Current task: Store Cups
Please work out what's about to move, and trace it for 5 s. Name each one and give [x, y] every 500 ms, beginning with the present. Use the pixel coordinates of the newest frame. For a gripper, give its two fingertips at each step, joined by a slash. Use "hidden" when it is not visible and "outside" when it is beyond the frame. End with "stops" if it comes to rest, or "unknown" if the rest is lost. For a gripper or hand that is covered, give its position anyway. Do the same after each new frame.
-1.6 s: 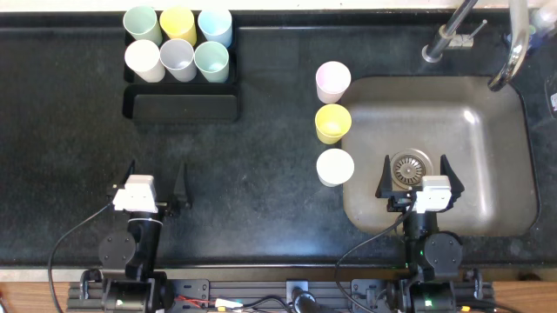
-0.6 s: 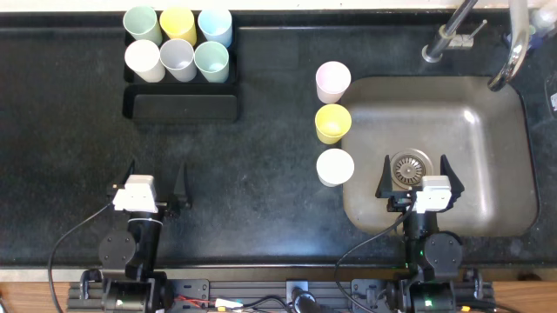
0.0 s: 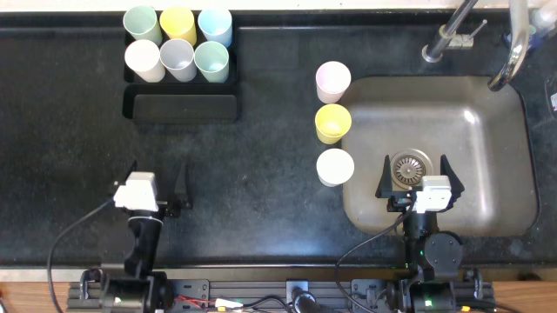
pink cup: [332, 83] [332, 83] [332, 83] [332, 83] [332, 83] [326, 80] [236, 58] [126, 70] [133, 93] [138, 95] [140, 95]
left gripper: [136, 160]/[184, 162] [187, 136]/[233, 137] [238, 111]/[281, 112] [290, 87]/[329, 87] [293, 82]/[324, 82] [308, 82]/[313, 82] [217, 65]/[222, 63] [111, 80]/[115, 77] [121, 101]/[125, 98] [126, 103]/[130, 100] [125, 106]/[133, 100]

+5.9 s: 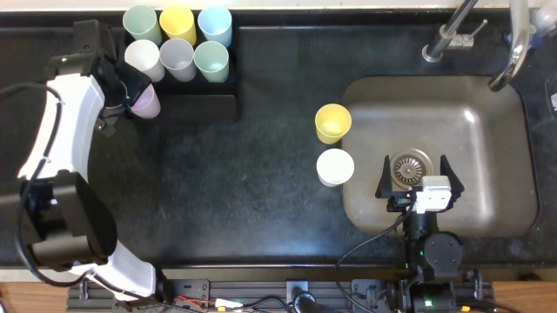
yellow cup: [332, 123] [332, 123] [332, 123] [332, 123] [324, 117] [289, 106] [205, 91] [174, 86] [176, 89] [177, 91] [178, 93]
left gripper: [120, 113]/[138, 99] [148, 91]/[188, 70] [293, 119]/[329, 116] [301, 120]/[327, 118] [307, 118]/[312, 118] [272, 110]/[277, 109] [191, 98]/[195, 96] [161, 95]/[165, 92] [164, 98]/[168, 94] [165, 100]/[169, 97] [166, 103]/[171, 99]

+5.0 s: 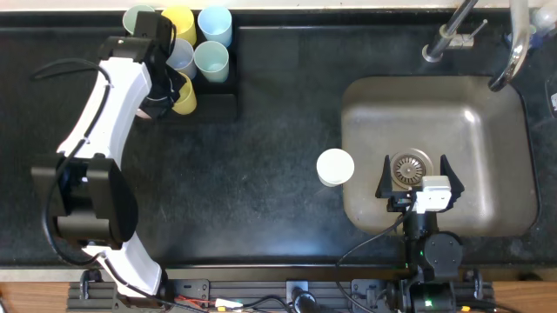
left gripper: [166, 103]/[171, 99] [156, 103]/[170, 91] [145, 103]/[169, 83] [135, 103]/[169, 75] [97, 160]/[152, 141] [129, 143]/[185, 152] [145, 159]/[195, 167] stops
right gripper: [387, 155]/[443, 155] [387, 155]/[443, 155] [387, 155]/[443, 155] [387, 155]/[443, 155] [387, 155]/[443, 155] [387, 155]/[443, 155] [387, 155]/[443, 155] [387, 155]/[443, 155] [387, 155]/[443, 155] [393, 160]/[452, 159] [390, 167]/[450, 162]

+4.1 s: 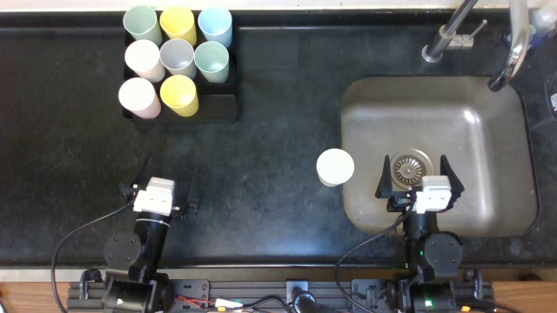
white cup: [335, 168] [335, 168] [335, 168] [335, 168] [335, 168] [335, 168] [335, 167] [320, 147] [255, 78] [221, 74] [221, 84]
right gripper: [387, 155]/[443, 155] [394, 162]/[454, 160] [381, 169]/[439, 160] [340, 175]/[383, 153] [338, 164]/[371, 147] [338, 162]/[365, 147] [339, 161]/[358, 151] [330, 143]/[336, 139] [271, 79]/[277, 75] [230, 71]/[235, 68] [229, 82]/[235, 78]

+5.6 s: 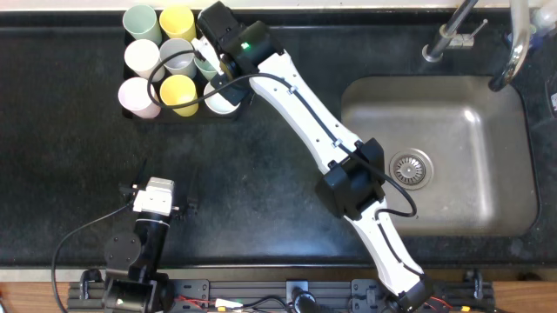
right gripper: [229, 94]/[234, 90] [230, 96]/[235, 92] [230, 96]/[235, 92] [228, 99]/[237, 94] [221, 96]/[249, 79] [245, 67]/[286, 47] [320, 95]/[370, 87] [396, 123]/[453, 126] [386, 151]/[438, 154] [388, 154]/[440, 158] [390, 153]/[443, 158]

